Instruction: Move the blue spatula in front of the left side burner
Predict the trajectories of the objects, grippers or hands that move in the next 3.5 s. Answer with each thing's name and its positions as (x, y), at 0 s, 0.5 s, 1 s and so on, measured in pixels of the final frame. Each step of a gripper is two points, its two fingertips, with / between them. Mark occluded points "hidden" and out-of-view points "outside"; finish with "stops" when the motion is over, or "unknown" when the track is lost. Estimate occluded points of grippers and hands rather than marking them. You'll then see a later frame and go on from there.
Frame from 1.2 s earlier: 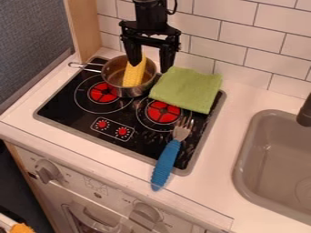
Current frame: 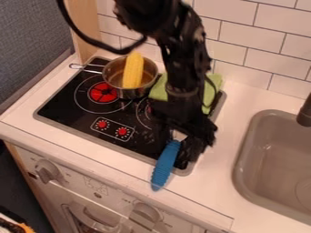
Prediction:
blue-handled fork spatula: (170, 154) (171, 145) (172, 136) (136, 101) (85, 75) (64, 88) (58, 99) (55, 105)
black robot gripper: (160, 150)/(191, 161) (164, 142)/(189, 151) (168, 134)/(187, 140) (132, 99)/(148, 105) (82, 71)/(97, 77) (61, 84)/(75, 90) (54, 95)/(69, 102) (51, 102)/(66, 109)

